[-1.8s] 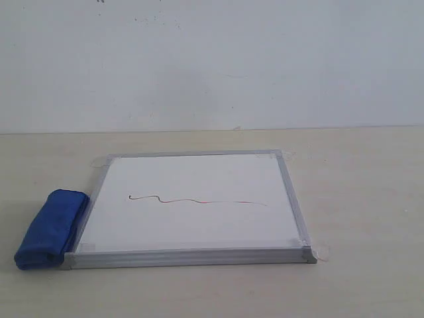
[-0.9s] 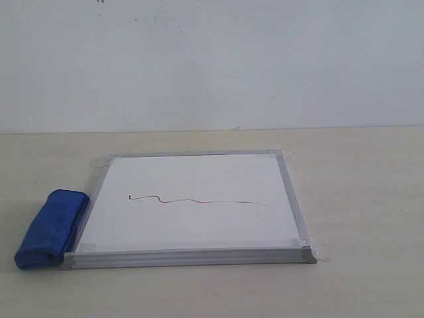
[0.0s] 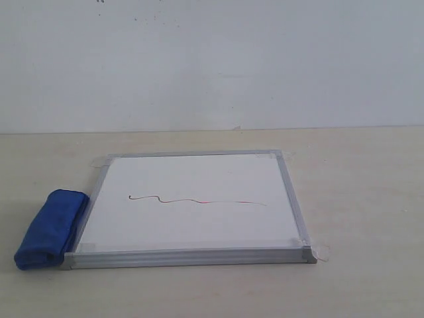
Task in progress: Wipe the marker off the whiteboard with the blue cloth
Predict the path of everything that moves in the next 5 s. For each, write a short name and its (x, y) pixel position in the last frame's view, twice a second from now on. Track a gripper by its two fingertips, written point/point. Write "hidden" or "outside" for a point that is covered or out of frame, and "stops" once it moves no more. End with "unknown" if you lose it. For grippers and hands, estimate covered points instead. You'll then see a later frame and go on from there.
blue cloth: (53, 229) (53, 229) (53, 229) (53, 229) (53, 229) (51, 227) (47, 208) (101, 180) (133, 188) (156, 196) (146, 195)
robot's left gripper: outside (46, 166)/(50, 166) (38, 195)/(80, 201) (23, 209)/(65, 214) (25, 216)/(74, 223) (33, 224)/(74, 230) (46, 207)/(59, 209) (100, 179)/(112, 183) (126, 186)/(136, 192) (176, 209)/(184, 219) (118, 192)/(128, 197)

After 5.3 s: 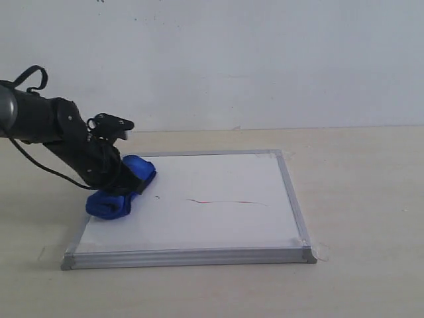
blue cloth: (121, 187) (140, 190) (141, 188) (129, 183) (149, 187) (191, 196) (195, 195) (188, 194) (180, 195) (172, 195) (185, 198)
robot's left gripper: (124, 191)/(134, 196) (179, 210)/(188, 216) (143, 195)/(153, 197) (174, 201)/(183, 205) (137, 189)/(147, 194) (205, 205)/(214, 212) (173, 193)/(183, 198) (252, 221)/(262, 230) (201, 201)/(210, 207) (169, 198)/(179, 203) (218, 217)/(228, 224)

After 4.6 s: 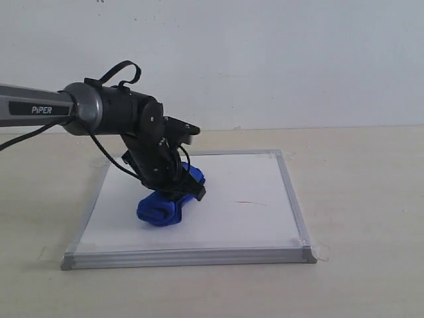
blue cloth: (170, 195) (189, 199) (207, 204) (226, 209) (225, 207) (224, 206) (223, 205) (218, 192) (216, 191) (205, 186) (234, 189)
robot's left gripper: (174, 199)/(184, 204) (215, 216)/(225, 224) (153, 188)/(163, 193) (226, 208)/(235, 217) (199, 175)/(209, 181) (231, 202)/(240, 209) (225, 205)/(234, 214) (220, 194)/(230, 201) (221, 193)/(230, 201) (233, 205)/(243, 212) (236, 192)/(245, 198)

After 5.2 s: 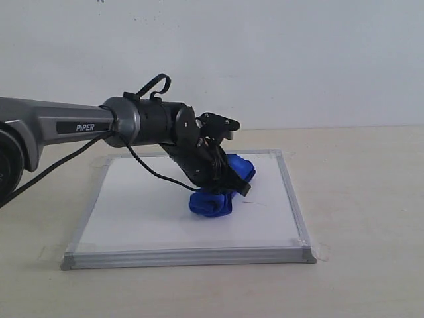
blue cloth: (222, 185) (282, 212) (231, 187) (273, 206) (244, 196) (241, 191) (261, 206) (264, 211) (261, 214) (175, 187) (225, 205)
robot's left gripper: (222, 190)/(232, 195) (284, 214)/(293, 222) (233, 191)/(243, 197) (274, 208)/(283, 217) (224, 190)/(233, 196) (270, 207)/(279, 214) (235, 196)/(244, 202) (246, 200)/(256, 206) (234, 206)/(243, 213) (158, 188)/(168, 191) (234, 211)/(243, 219)

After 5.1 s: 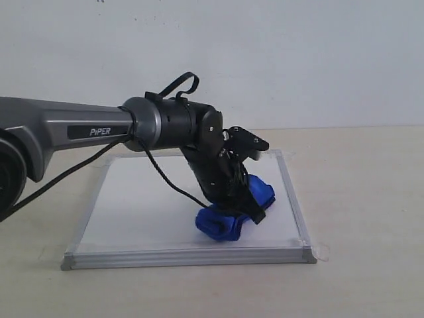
blue cloth: (235, 208) (164, 189) (215, 204) (272, 183) (294, 182) (306, 187) (317, 191) (318, 193) (319, 195) (320, 201) (321, 201)
robot's left gripper: (235, 212)/(244, 220) (164, 193)/(174, 196) (216, 207)/(226, 213) (277, 190)/(288, 190) (297, 170)/(307, 164) (313, 183)/(325, 177) (314, 192)/(325, 186) (316, 193)/(328, 186) (315, 195)/(326, 188) (309, 198)/(331, 185) (314, 199)/(336, 185)

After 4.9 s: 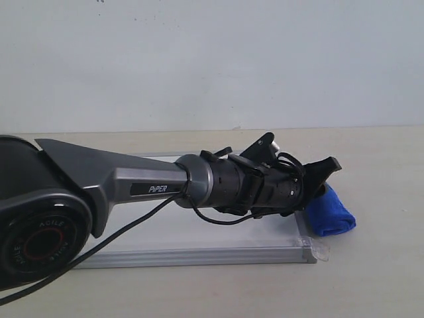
robot's left gripper: (312, 200)/(334, 186) (291, 196)/(315, 183) (220, 198)/(243, 196) (198, 273)/(201, 274) outside (107, 317)/outside (83, 282)/(85, 284) outside outside outside outside

